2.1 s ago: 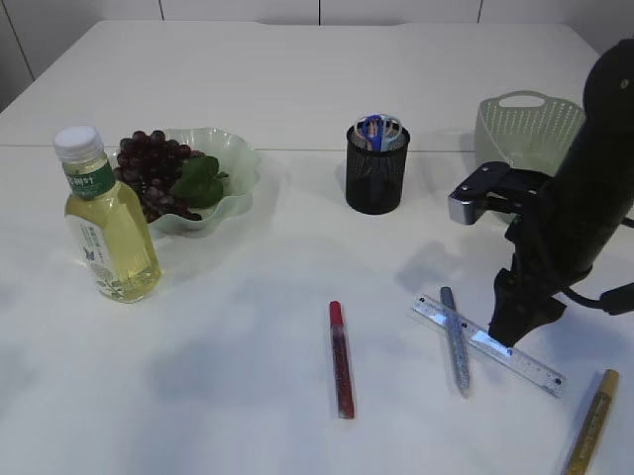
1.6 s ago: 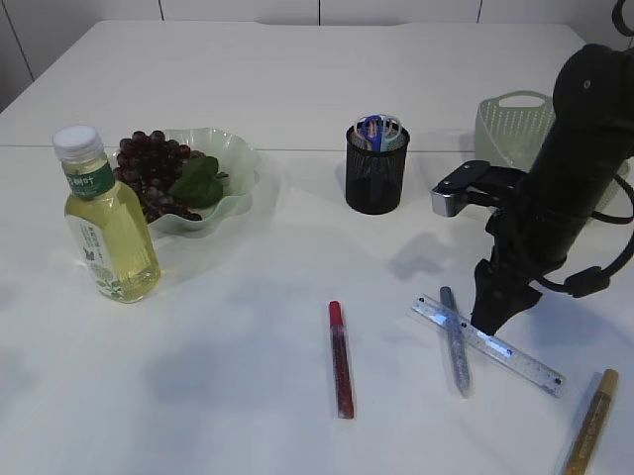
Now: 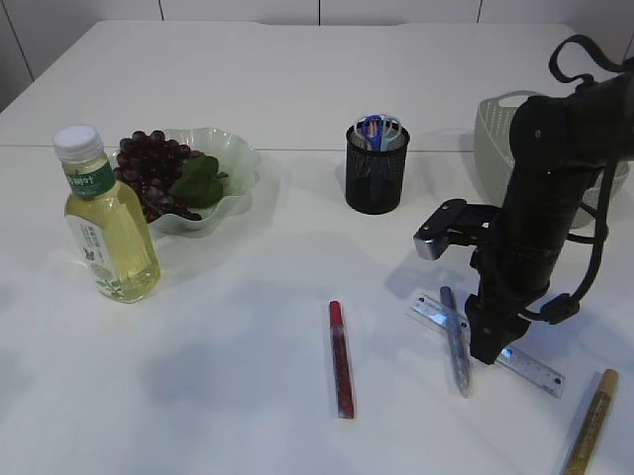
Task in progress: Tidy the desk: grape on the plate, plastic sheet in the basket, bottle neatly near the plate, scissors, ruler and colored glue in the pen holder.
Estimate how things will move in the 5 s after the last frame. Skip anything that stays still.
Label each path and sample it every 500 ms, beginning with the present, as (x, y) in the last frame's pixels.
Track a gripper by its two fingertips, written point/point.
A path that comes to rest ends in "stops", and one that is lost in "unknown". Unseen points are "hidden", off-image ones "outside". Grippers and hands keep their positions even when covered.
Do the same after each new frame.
clear plastic ruler: (488, 344) (487, 346) (483, 345) (484, 348) (484, 350) (477, 336) (465, 303) (464, 270) (458, 212) (427, 157) (396, 101)
robot's right gripper: (479, 357)/(492, 324) (473, 361)/(485, 327) (475, 365)/(488, 330) (479, 361)/(488, 336) (475, 358)/(485, 341) (472, 372)/(485, 358) (449, 308)/(466, 297) (451, 274)/(473, 266) (441, 222)/(463, 214) (418, 134)/(441, 125) (378, 83)/(401, 75)

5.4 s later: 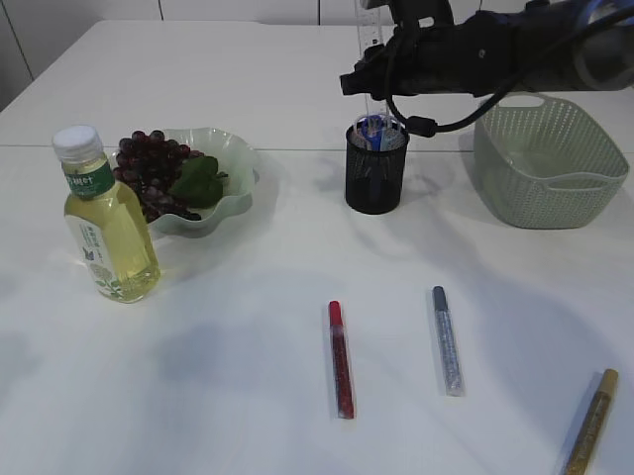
clear plastic ruler: (373, 61) (370, 87) (368, 104) (368, 110) (373, 141) (375, 148) stops
robot's right gripper: (359, 74)/(381, 66) (352, 90)/(373, 82) (351, 107)/(371, 99) (351, 111)/(372, 104) (347, 123)/(376, 113) (348, 93)/(379, 84) (378, 127)/(411, 119) (390, 114)/(428, 111) (481, 157)/(533, 160) outside (632, 375)/outside

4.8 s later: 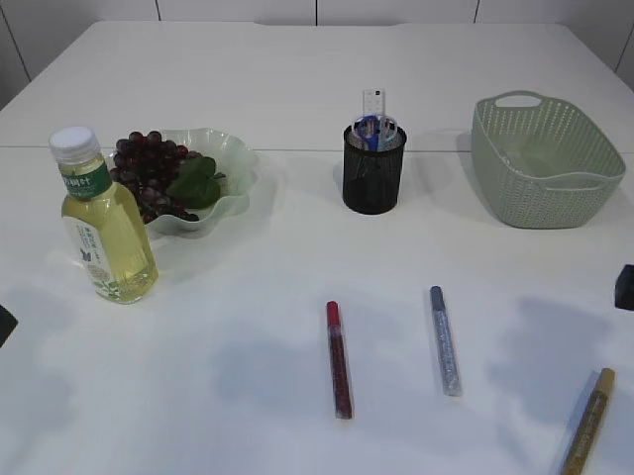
robot's left gripper: outside outside outside outside outside outside/(2, 324) outside/(2, 324) outside/(4, 322) outside/(6, 319) outside/(8, 317) outside/(9, 315)
robot's right gripper: outside (584, 389)/outside (570, 368)/(629, 382) (608, 367)/outside outside (584, 411)/(612, 424) (591, 405)/(618, 418) (594, 415)/(622, 428) (584, 412)/(612, 426) (579, 410)/(606, 425) (581, 424)/(608, 438)

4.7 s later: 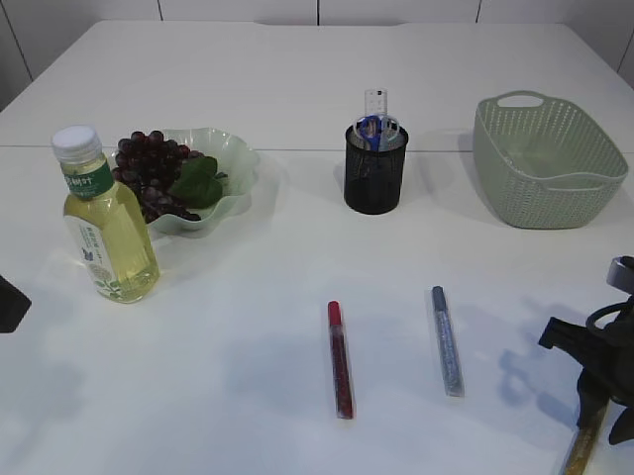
gold glitter glue pen: (590, 426) (590, 426) (590, 426) (589, 427) (585, 395) (579, 345) (551, 276) (489, 181) (428, 85) (393, 55) (390, 72)
robot's left gripper: outside/(9, 316) outside/(10, 314) outside/(10, 314) outside/(10, 313) outside/(10, 313) outside/(11, 314) outside/(33, 290) outside/(46, 260) outside/(44, 254) stops
robot's right gripper: (581, 423)/(608, 438) (580, 426)/(607, 440) (570, 429)/(597, 443) (570, 436)/(598, 450) (579, 441)/(590, 446) (578, 397)/(588, 397) (560, 246)/(568, 244) (520, 114)/(528, 113) (421, 67)/(428, 64) (387, 72)/(393, 71) (382, 86)/(388, 85)

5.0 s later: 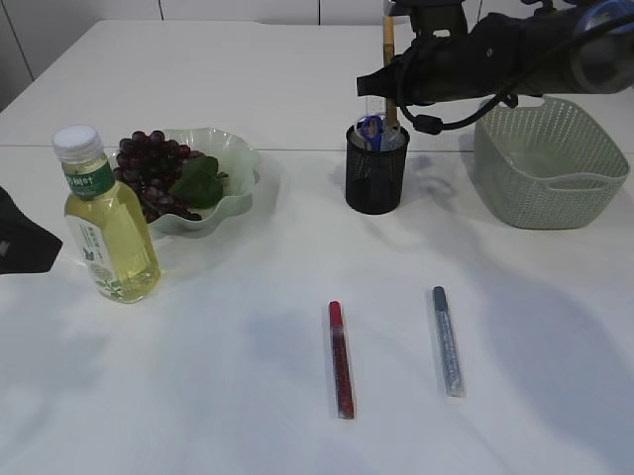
gold glitter glue pen: (390, 72) (364, 94) (362, 135) (361, 158) stops
robot's left gripper: outside/(44, 254) outside/(33, 272) outside/(20, 291) outside/(16, 296) outside/(25, 303) outside/(27, 310) outside/(30, 309) outside/(33, 304) outside/(33, 304) outside/(38, 296) outside/(39, 295)
robot's right gripper: (382, 86)/(388, 85) (360, 106)/(368, 104) (358, 111)/(369, 108) (352, 119)/(377, 111) (391, 186)/(420, 182) (409, 200)/(442, 200) (455, 278)/(494, 279) (440, 323)/(478, 325) (426, 334)/(462, 337) (423, 342)/(458, 344) (427, 341)/(462, 341)

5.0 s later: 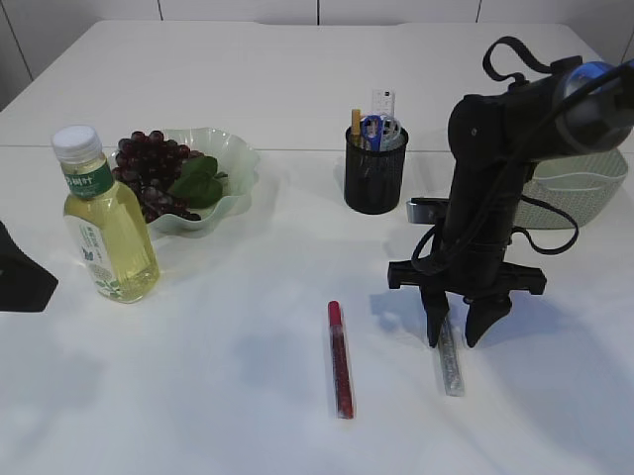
silver glitter glue pen: (447, 340) (447, 340) (447, 340) (442, 340) (433, 339) (424, 322) (417, 248) (398, 136) (380, 46) (381, 75) (381, 73)
robot's left gripper: outside/(39, 295) outside/(42, 291) outside/(47, 288) (0, 275)/(49, 290) (0, 275)/(49, 290) (0, 275)/(49, 289) (4, 270)/(53, 283) (5, 269)/(54, 283) (2, 274)/(51, 288) outside/(46, 296) outside/(43, 299)
robot's right gripper: (427, 341)/(462, 341) (427, 340)/(462, 341) (427, 343)/(462, 343) (429, 348)/(458, 349) (436, 348)/(447, 347) (419, 333)/(429, 331) (418, 294)/(428, 291) (385, 136)/(395, 133) (374, 53)/(383, 51) (373, 88)/(382, 86) (372, 84)/(381, 82)

